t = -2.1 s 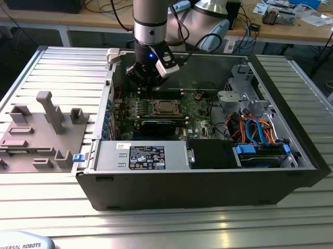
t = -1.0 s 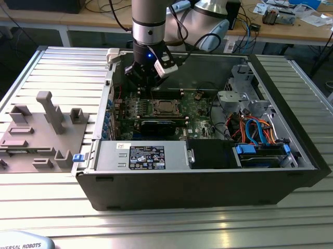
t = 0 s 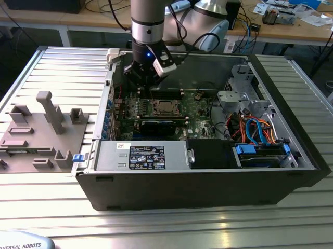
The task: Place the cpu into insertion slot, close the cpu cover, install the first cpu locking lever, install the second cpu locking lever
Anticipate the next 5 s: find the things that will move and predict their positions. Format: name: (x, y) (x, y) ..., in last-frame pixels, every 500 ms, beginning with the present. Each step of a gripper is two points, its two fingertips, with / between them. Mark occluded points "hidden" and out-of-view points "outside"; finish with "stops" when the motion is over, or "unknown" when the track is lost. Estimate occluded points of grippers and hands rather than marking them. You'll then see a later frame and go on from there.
gripper: (147, 95)/(147, 95) (146, 94)/(146, 94) (146, 94)/(146, 94) (145, 93)/(144, 93) (144, 92)/(144, 92) (144, 90)/(144, 90) (144, 89)/(144, 89) (144, 87)/(144, 87) stops

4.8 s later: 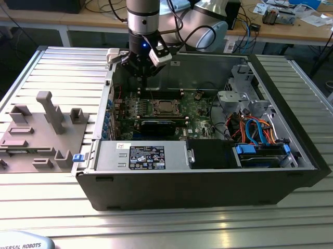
metal CPU locking lever: (151, 94) (152, 94) (156, 94) (163, 95) stops
gripper: (145, 86)/(144, 86) (147, 86)/(147, 86) (151, 86)/(151, 86) (156, 86)/(156, 86) (158, 86)/(158, 86) (159, 86)/(159, 86) stops

